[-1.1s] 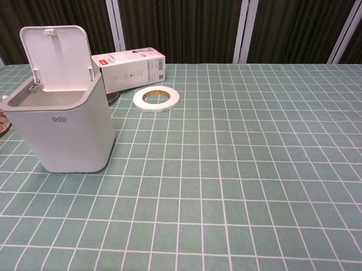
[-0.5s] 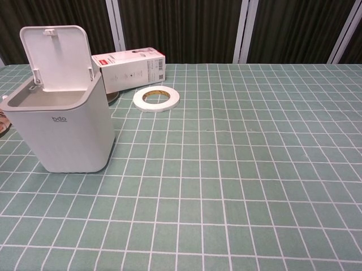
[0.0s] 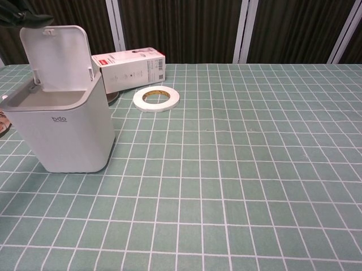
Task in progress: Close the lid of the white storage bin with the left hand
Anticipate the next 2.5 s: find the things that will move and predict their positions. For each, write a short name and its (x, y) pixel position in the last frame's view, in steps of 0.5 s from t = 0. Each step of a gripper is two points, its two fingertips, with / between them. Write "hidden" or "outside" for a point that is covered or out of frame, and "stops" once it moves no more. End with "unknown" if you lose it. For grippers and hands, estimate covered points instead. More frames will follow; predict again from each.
white hinged bin lid: (58, 59) (58, 59) (55, 73) (53, 89) stops
left black gripper: (54, 19)/(68, 0) (49, 40)/(75, 24) (33, 74)/(65, 58) (15, 113)/(58, 99) (6, 112)/(52, 89) outside

